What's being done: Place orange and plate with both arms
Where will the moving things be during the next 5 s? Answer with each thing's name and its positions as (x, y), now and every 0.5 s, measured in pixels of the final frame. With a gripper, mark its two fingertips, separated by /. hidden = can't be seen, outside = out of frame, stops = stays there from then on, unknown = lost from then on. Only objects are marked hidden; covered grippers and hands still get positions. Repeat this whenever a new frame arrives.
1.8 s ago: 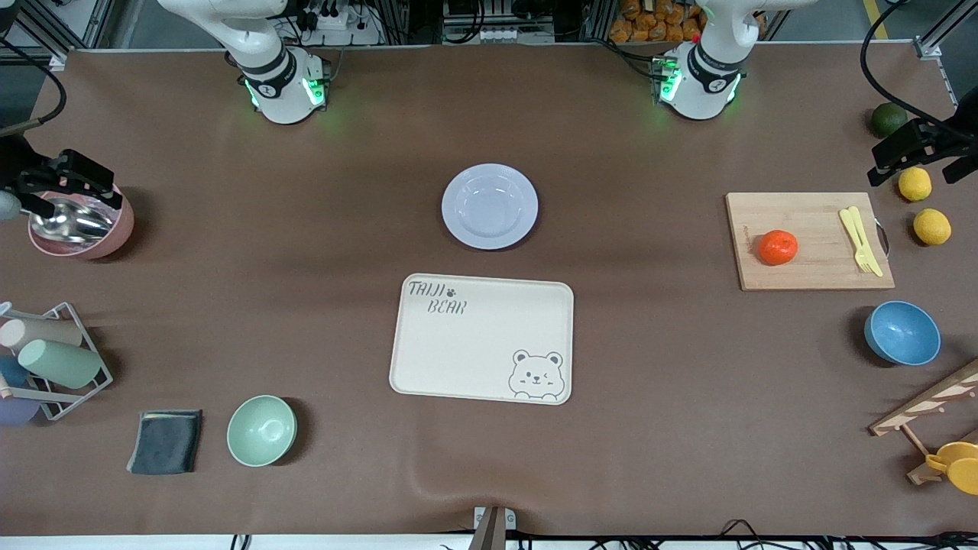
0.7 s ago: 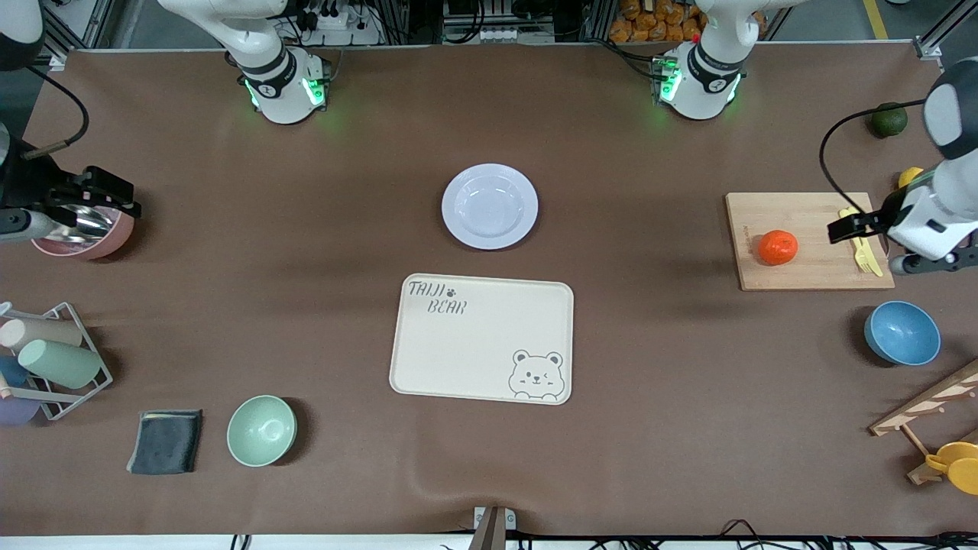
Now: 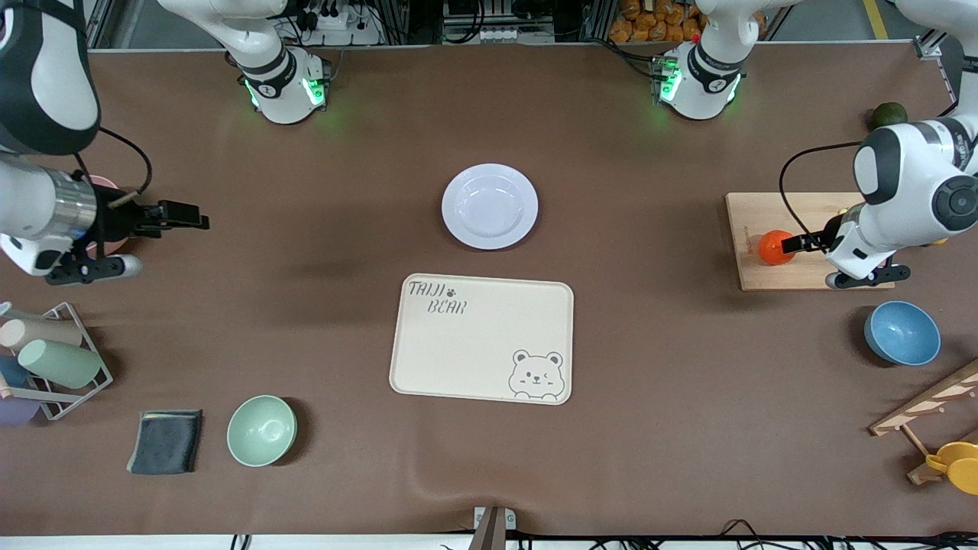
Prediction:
orange fruit: (778, 247) (778, 247) (778, 247) (779, 247) (764, 251) (707, 247) (601, 226) (514, 206) (496, 214) hidden (494, 215)
robot's left gripper: (787, 250)/(830, 243) (776, 251)/(817, 245) (766, 251)/(806, 245) (762, 249)/(798, 243) (760, 256)/(789, 251) (696, 255)/(727, 248) (587, 232)/(615, 219) (500, 215)/(524, 196) (481, 219)/(502, 201) (471, 227)/(501, 202) (555, 241)/(590, 210)
robot's right gripper: (162, 231)/(205, 223) (202, 236)/(239, 233) (235, 240)/(268, 239) (264, 238)/(293, 238) (279, 240)/(305, 242) (291, 242)/(315, 245) (321, 247)/(341, 250) (337, 246)/(354, 246) (347, 246)/(365, 245) (369, 239)/(388, 237) (406, 233)/(427, 226)

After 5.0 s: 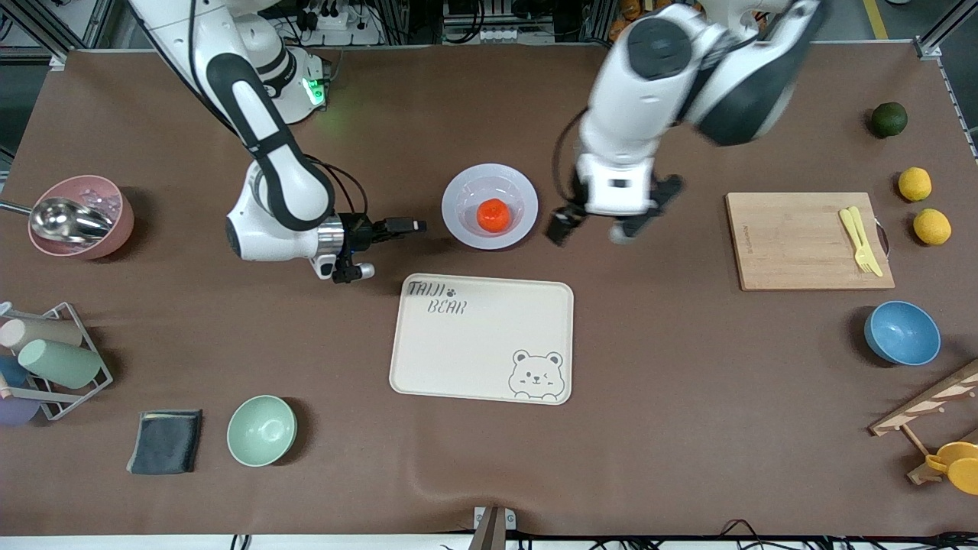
orange fruit: (494, 215) (494, 215) (494, 215) (494, 216) (500, 216) (505, 221) (507, 241) (509, 261) (509, 282) (507, 305) (504, 328)
pale lavender plate: (489, 206) (489, 206) (489, 206) (490, 206) (494, 206) (498, 210) (498, 229) (498, 248) (498, 268) (496, 292) (495, 316)
robot's left gripper: (561, 242)/(596, 211) (730, 283)/(774, 255) (846, 238)/(904, 223) (857, 219)/(918, 207) (860, 219)/(921, 207) (863, 219)/(924, 206) (866, 219)/(927, 206) (864, 219)/(924, 206) (859, 219)/(920, 207) (857, 220)/(918, 208) (852, 222)/(912, 211)
robot's right gripper: (407, 233)/(428, 226) (433, 232)/(451, 223) (446, 229)/(461, 220) (450, 228)/(462, 222) (461, 223)/(463, 222) (468, 221)/(469, 220) (469, 223)/(469, 223) (468, 246)/(469, 245) (457, 282)/(457, 282) (457, 316)/(458, 315) (454, 323)/(456, 322)

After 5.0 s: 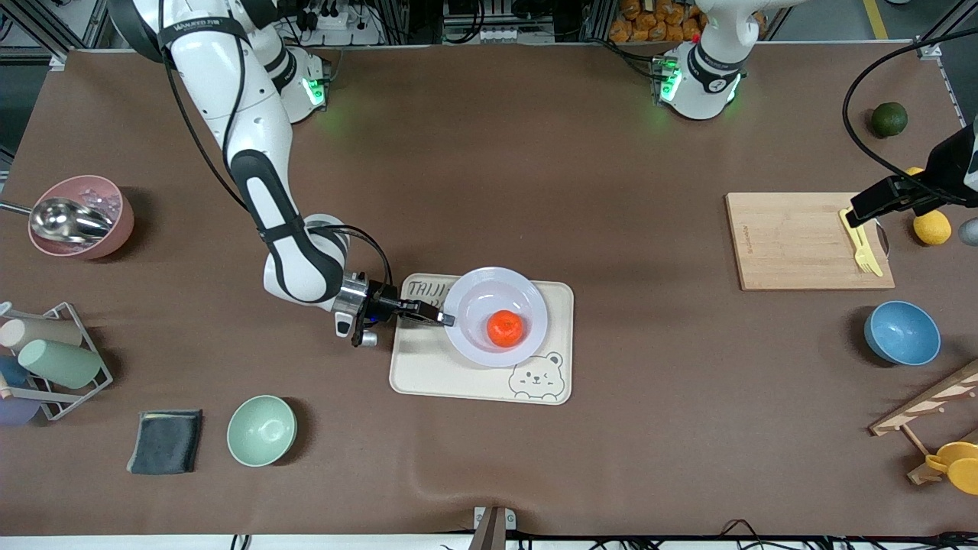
robot's right gripper: (454, 323)/(456, 322) (445, 327)/(451, 326) (435, 326)/(442, 325) (427, 322)/(436, 324) (384, 316)/(397, 318) (322, 304)/(338, 306) (257, 296)/(281, 293) (182, 278)/(215, 269) (135, 252)/(176, 237) (93, 222)/(144, 204) (73, 228)/(130, 211)

